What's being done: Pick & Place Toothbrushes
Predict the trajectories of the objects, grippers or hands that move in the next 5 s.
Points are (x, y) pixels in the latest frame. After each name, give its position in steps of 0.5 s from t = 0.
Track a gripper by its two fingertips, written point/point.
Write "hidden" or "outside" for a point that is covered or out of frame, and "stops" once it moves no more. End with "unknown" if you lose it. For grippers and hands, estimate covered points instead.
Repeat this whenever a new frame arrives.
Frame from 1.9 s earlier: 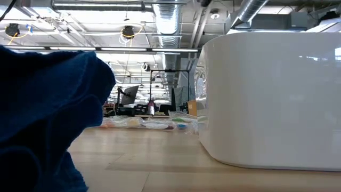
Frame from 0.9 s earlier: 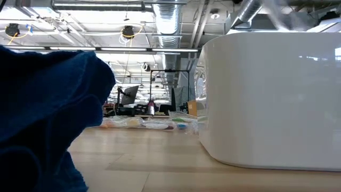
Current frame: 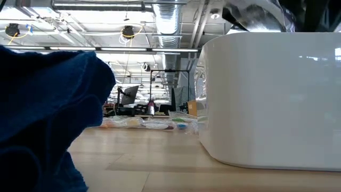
dark toothbrush in clear wrapper: (259, 17) (250, 21) hidden hidden hidden hidden hidden hidden hidden hidden hidden
robot's left gripper: outside outside outside outside outside outside outside outside outside (164, 72)/(166, 71) (177, 108)/(179, 108)
robot's right gripper: (303, 76)/(300, 76) (309, 92)/(301, 92) (315, 110)/(303, 110) (316, 85)/(275, 88) (270, 20)/(242, 35) (270, 26)/(251, 34) outside outside outside outside outside

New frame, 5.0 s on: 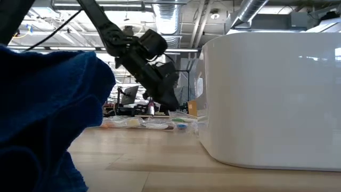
orange toothbrush in clear wrapper: (162, 121) (162, 121) (162, 121) (164, 114) (171, 84) (168, 66) (166, 65) (166, 64) (166, 63) (171, 58) (175, 52)
robot's left gripper: (177, 108)/(179, 108) (177, 123)/(180, 124) (177, 125)/(179, 126) (181, 118)/(181, 118) (181, 78)/(181, 78) (180, 67)/(180, 67) (180, 64)/(180, 64) (180, 63)/(180, 62) (182, 61)/(182, 60) (190, 48)/(190, 48) (192, 44)/(192, 44)
robot's right gripper: outside outside outside outside outside (213, 7)/(212, 10) (198, 39)/(197, 42) (191, 47)/(191, 50) (192, 44)/(191, 51) (193, 45)/(192, 51) (195, 48)/(195, 52)

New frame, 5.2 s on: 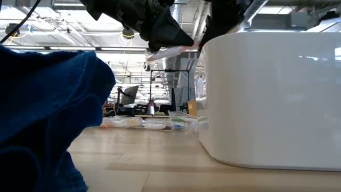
orange toothbrush in clear wrapper: (177, 50) (180, 43) (183, 36) (219, 26) (266, 22) (305, 19) hidden hidden hidden hidden hidden
robot's left gripper: (192, 44)/(192, 44) (192, 42)/(192, 40) (190, 15)/(190, 12) outside outside outside outside outside outside stops
robot's right gripper: (200, 53)/(200, 55) (201, 55)/(201, 55) (207, 44)/(207, 44) (250, 27)/(249, 28) (307, 23)/(307, 24) outside outside outside outside outside outside

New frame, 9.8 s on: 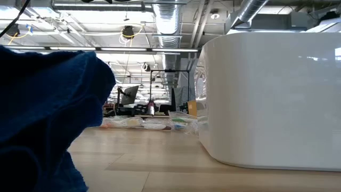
robot's left gripper: outside outside outside outside outside outside outside outside outside outside (150, 29)/(149, 25)
robot's right gripper: outside outside outside outside outside outside outside outside outside outside (202, 0)/(192, 14)

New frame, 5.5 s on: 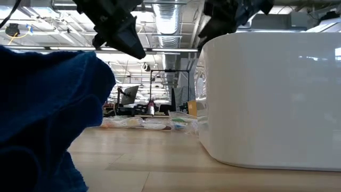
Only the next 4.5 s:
robot's left gripper: (143, 58)/(144, 56) (143, 65)/(145, 65) (129, 93)/(131, 93) (136, 112)/(138, 112) (137, 122)/(139, 122) (144, 94)/(145, 94) (127, 91)/(126, 92) (121, 111)/(118, 112) (137, 108)/(131, 112) (132, 113)/(127, 117)
robot's right gripper: (199, 40)/(198, 51) (207, 38)/(205, 52) (222, 48)/(219, 64) outside/(227, 16) outside/(223, 9) outside/(221, 12) outside/(223, 15) outside/(227, 19) stops

